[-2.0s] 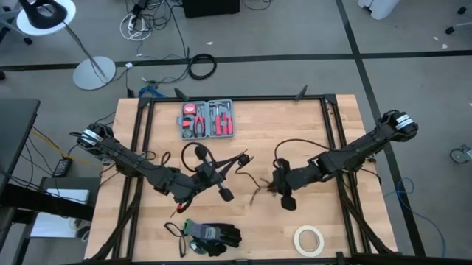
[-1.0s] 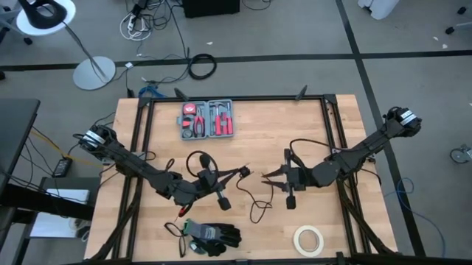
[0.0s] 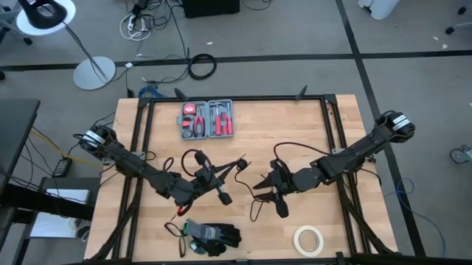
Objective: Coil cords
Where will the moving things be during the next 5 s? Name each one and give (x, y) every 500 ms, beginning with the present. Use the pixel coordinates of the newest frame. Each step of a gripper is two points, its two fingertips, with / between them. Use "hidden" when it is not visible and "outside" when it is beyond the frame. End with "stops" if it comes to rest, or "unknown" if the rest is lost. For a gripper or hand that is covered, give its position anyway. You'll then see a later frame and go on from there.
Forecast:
black cord with adapter: (251, 191) (250, 190) (250, 189) (257, 186) (258, 195) stops
robot's right gripper: (254, 196)/(253, 189) (247, 197)/(246, 190) (248, 195)/(248, 194) (266, 169)/(266, 168) (264, 209)/(263, 206) (278, 199)/(277, 195) (253, 190)/(252, 185) (240, 193)/(241, 187) (238, 191)/(238, 182) (236, 186)/(236, 178) (236, 184)/(236, 184)

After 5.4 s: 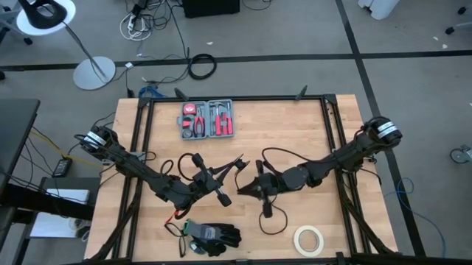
robot's left gripper: (233, 164)/(233, 164) (232, 165)/(232, 165) (232, 166)/(232, 166) (232, 165)/(232, 165) (233, 166)/(233, 166) (238, 174)/(238, 174) (243, 178)/(243, 178) (245, 175)/(245, 175) (245, 175)/(245, 175) (242, 171)/(244, 177) (237, 175)/(239, 183)
robot's right gripper: (238, 192)/(238, 192) (262, 165)/(262, 165) (273, 199)/(273, 197) (283, 224)/(281, 222) (260, 184)/(259, 180) (258, 183)/(258, 176) (259, 186)/(258, 178) (255, 184)/(255, 178) (252, 181)/(252, 181) (253, 180)/(253, 180) (259, 182)/(259, 182)

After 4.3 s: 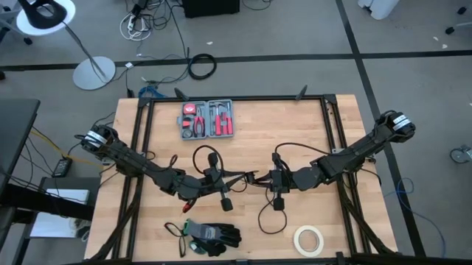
robot's left gripper: (244, 173)/(245, 176) (237, 171)/(239, 179) (239, 178)/(241, 185) (243, 179)/(244, 187) (247, 183)/(247, 190) (246, 186)/(246, 186) (246, 189)/(246, 189) (256, 197)/(256, 197) (262, 194)/(262, 195) (262, 204)/(262, 204) (260, 196)/(260, 201)
robot's right gripper: (253, 181)/(253, 181) (257, 178)/(257, 178) (260, 180)/(260, 180) (260, 183)/(260, 183) (260, 182)/(260, 182) (259, 181)/(259, 181) (259, 180)/(259, 180) (256, 169)/(256, 169) (257, 168)/(257, 168) (267, 167)/(267, 167) (267, 168)/(267, 168)

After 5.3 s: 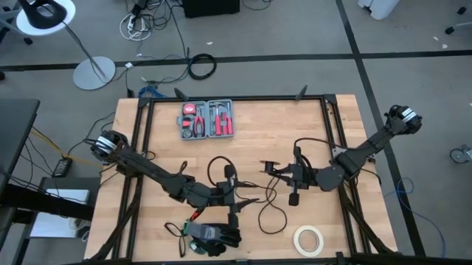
black cord with adapter: (267, 194) (265, 204) (264, 204) (264, 203) (263, 202) (262, 202) (260, 203) (258, 204) (257, 205) (260, 199) (261, 186)
robot's left gripper: (257, 186)/(258, 198) (254, 177)/(257, 188) (254, 178)/(256, 188) (254, 184)/(254, 184) (252, 184)/(252, 184) (245, 168)/(245, 168) (233, 164)/(233, 164) (236, 180)/(236, 180) (236, 210)/(236, 210) (247, 178)/(247, 178) (247, 146)/(247, 146)
robot's right gripper: (269, 173)/(269, 173) (267, 193)/(267, 193) (261, 194)/(261, 194) (260, 196)/(259, 192) (278, 181)/(278, 175) (269, 190)/(269, 184) (253, 184)/(253, 179) (250, 189)/(249, 183) (261, 189)/(260, 184) (265, 183)/(264, 178) (272, 164)/(273, 160)

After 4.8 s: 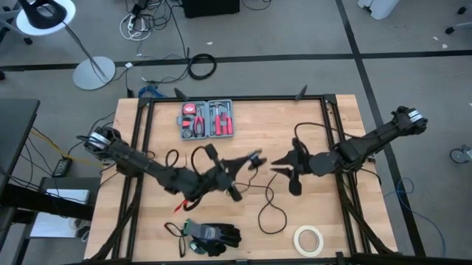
robot's left gripper: (248, 155)/(248, 156) (246, 139)/(246, 139) (245, 139)/(245, 139) (246, 140)/(246, 140) (247, 141)/(247, 141) (247, 142)/(247, 142) (247, 144)/(247, 144) (243, 155)/(243, 155) (239, 159)/(239, 160) (236, 154)/(236, 154) (237, 153)/(237, 153)
robot's right gripper: (271, 168)/(272, 164) (262, 170)/(263, 165) (254, 178)/(255, 173) (254, 178)/(254, 174) (245, 180)/(245, 176) (245, 179)/(244, 175) (244, 176)/(244, 176) (251, 164)/(251, 164) (269, 150)/(269, 150) (270, 156)/(270, 156) (259, 168)/(259, 167)

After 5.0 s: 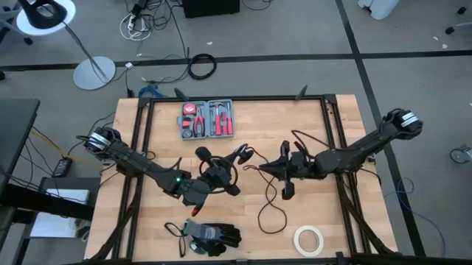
robot's left gripper: (237, 153)/(237, 153) (239, 155)/(239, 155) (243, 157)/(243, 157) (247, 156)/(247, 156) (242, 162)/(242, 162) (244, 168)/(244, 168) (244, 168)/(244, 168) (244, 169)/(244, 169) (243, 169)/(243, 169) (243, 165)/(243, 165) (246, 160)/(246, 160)
robot's right gripper: (259, 168)/(259, 167) (239, 181)/(239, 181) (238, 176)/(239, 175) (241, 172)/(241, 172) (257, 156)/(258, 156) (263, 153)/(263, 153) (263, 153)/(264, 151) (264, 158)/(266, 155) (266, 159)/(269, 156) (263, 166)/(265, 163) (257, 161)/(259, 158)

